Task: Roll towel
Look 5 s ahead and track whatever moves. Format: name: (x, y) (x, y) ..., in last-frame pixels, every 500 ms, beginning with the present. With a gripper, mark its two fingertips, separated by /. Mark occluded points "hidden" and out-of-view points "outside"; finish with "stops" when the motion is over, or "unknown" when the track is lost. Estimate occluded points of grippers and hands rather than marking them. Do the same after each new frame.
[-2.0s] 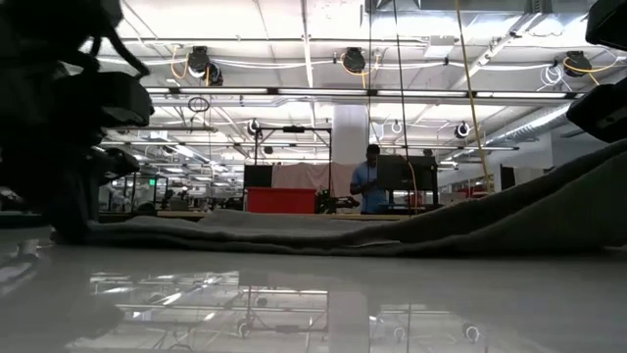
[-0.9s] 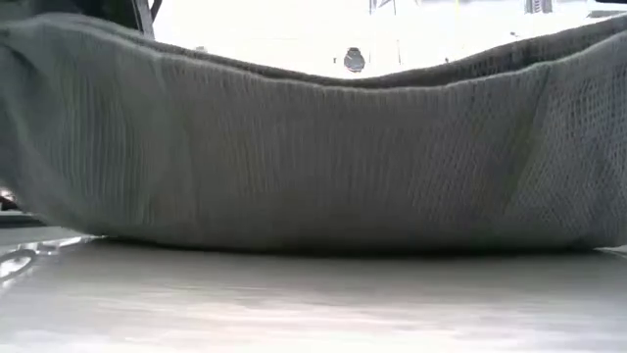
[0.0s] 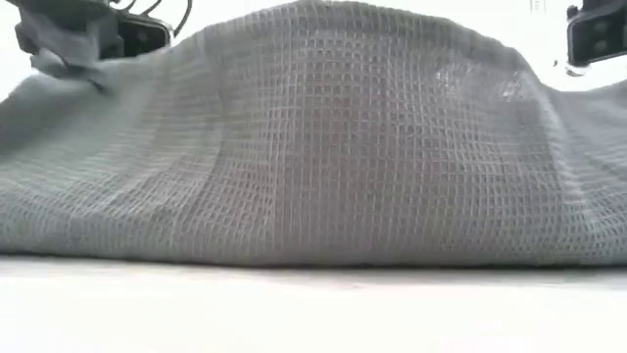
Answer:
gray waffle-weave towel: (318, 157) (313, 208) (309, 157) (313, 194) (309, 175) (309, 149) (308, 140) (306, 145) (304, 150) (300, 153) (299, 179)
robot's left gripper: (85, 81)/(85, 76) (82, 75)/(82, 70) outside (59, 71)/(58, 66) (109, 9)/(108, 5) outside outside outside outside outside outside
robot's right gripper: outside (614, 109)/(614, 109) outside (590, 91)/(590, 91) (542, 72)/(542, 72) (522, 34)/(522, 34) outside outside outside outside outside

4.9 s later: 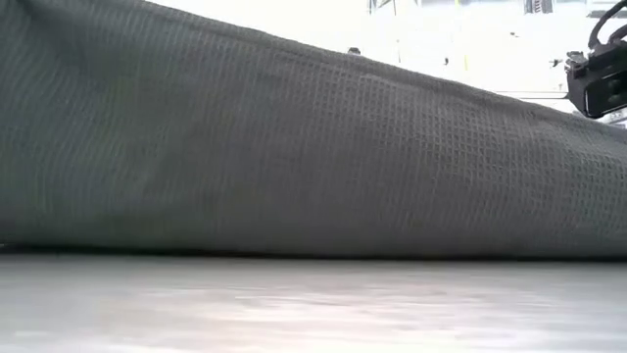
gray waffle-weave towel: (294, 155) (313, 254) (313, 256) (312, 253) (304, 251) (304, 249) (296, 247) (279, 254) (274, 263) (266, 263) (262, 258)
robot's left gripper: outside outside (143, 144)/(136, 114) (137, 244)/(134, 231) (117, 257)/(136, 244) (157, 177)/(176, 150) (132, 231)/(139, 218) (80, 224)/(100, 202) (161, 156)/(179, 129) (195, 172)/(194, 150) (167, 233)/(177, 219)
robot's right gripper: outside outside outside (502, 154)/(516, 173) (422, 180)/(422, 180) (453, 199)/(453, 199) (453, 247)/(453, 247) (403, 219)/(403, 219) (407, 173)/(407, 173) (409, 229)/(409, 229) (361, 227)/(361, 227)

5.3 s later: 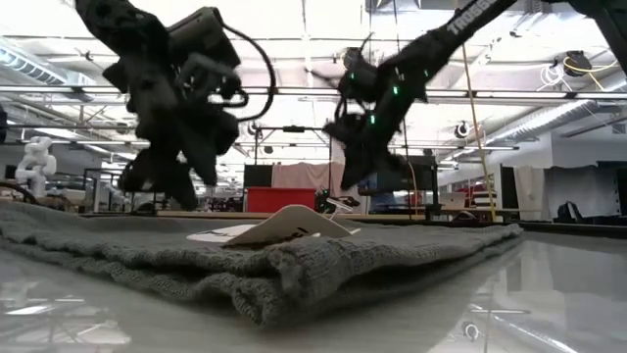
robot's left gripper: (191, 204)/(208, 181) (209, 153)/(212, 127) (115, 82)/(88, 40) (96, 137)/(62, 118) (100, 139)/(66, 123) (108, 140)/(77, 127) (122, 138)/(95, 127) (124, 139)/(98, 127) stops
robot's right gripper: (342, 187)/(342, 187) (380, 136)/(380, 136) (360, 28)/(360, 34) outside outside/(322, 113) (252, 54)/(281, 154) (227, 128)/(273, 184) outside/(335, 96) (239, 221)/(281, 240) (232, 155)/(276, 191) (321, 290)/(344, 276)

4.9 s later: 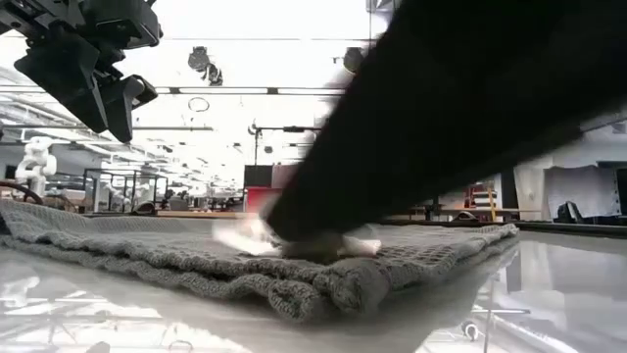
gray waffle-weave towel: (266, 255) (266, 256) (265, 257) (266, 259) (274, 265) (281, 251) (317, 183) (336, 132) (327, 123) (326, 130) (326, 136)
robot's left gripper: (126, 139)/(102, 129) (126, 139)/(101, 129) (110, 137)/(83, 122) (43, 130)/outside (18, 205)/outside outside outside outside outside outside (132, 67)/(132, 67)
robot's right gripper: (311, 227)/(334, 230) outside/(333, 324) outside/(331, 351) (359, 312)/(360, 311) (438, 296)/(438, 296) (447, 288)/(446, 288) (481, 244)/(479, 245) outside outside outside outside

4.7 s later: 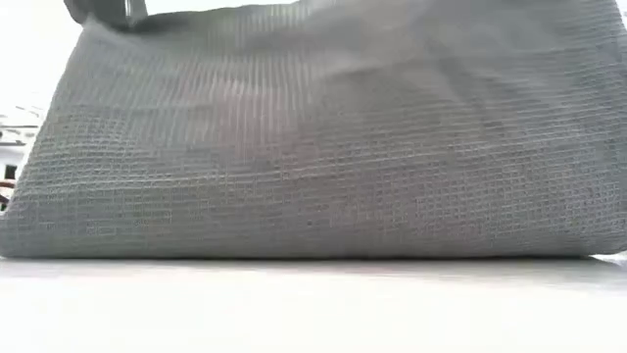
gray waffle-weave towel: (328, 135) (325, 137) (348, 118) (323, 123) (315, 152) (315, 186) (320, 196) (324, 203) (326, 210) (332, 215) (343, 220)
robot's left gripper: (120, 36)/(119, 35) (127, 36)/(127, 36) outside outside (134, 40)/(133, 40) (157, 99)/(157, 99) (171, 119)/(171, 119) (182, 157)/(181, 157) (189, 164)/(189, 164) (188, 149)/(187, 145) (183, 149)/(187, 144)
robot's right gripper: outside outside outside outside (521, 18)/(520, 19) (476, 89)/(476, 90) (478, 118)/(478, 118) (450, 132)/(450, 133) (436, 135)/(436, 135) (435, 134)/(434, 134) (426, 133)/(425, 133)

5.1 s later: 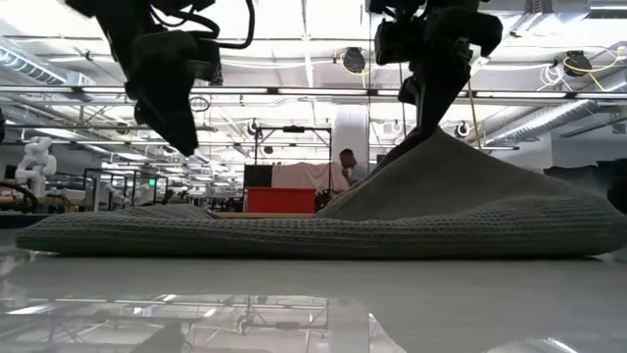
gray waffle-weave towel: (345, 221) (351, 222) (344, 228) (338, 233) (338, 233) (335, 233) (334, 231) (340, 230) stops
robot's left gripper: (192, 154)/(196, 147) (182, 173)/(187, 165) (180, 172)/(185, 163) (197, 161)/(200, 148) (165, 187)/(171, 178) (150, 222)/(151, 217) (165, 219)/(166, 214) (151, 224)/(153, 215) (157, 207)/(174, 195) (168, 211)/(185, 196) (177, 214)/(183, 208)
robot's right gripper: (424, 135)/(423, 135) (421, 141)/(420, 142) (445, 130)/(443, 135) (440, 137)/(436, 148) (440, 196)/(437, 204) (413, 196)/(413, 197) (401, 187)/(401, 187) (396, 187)/(396, 187) stops

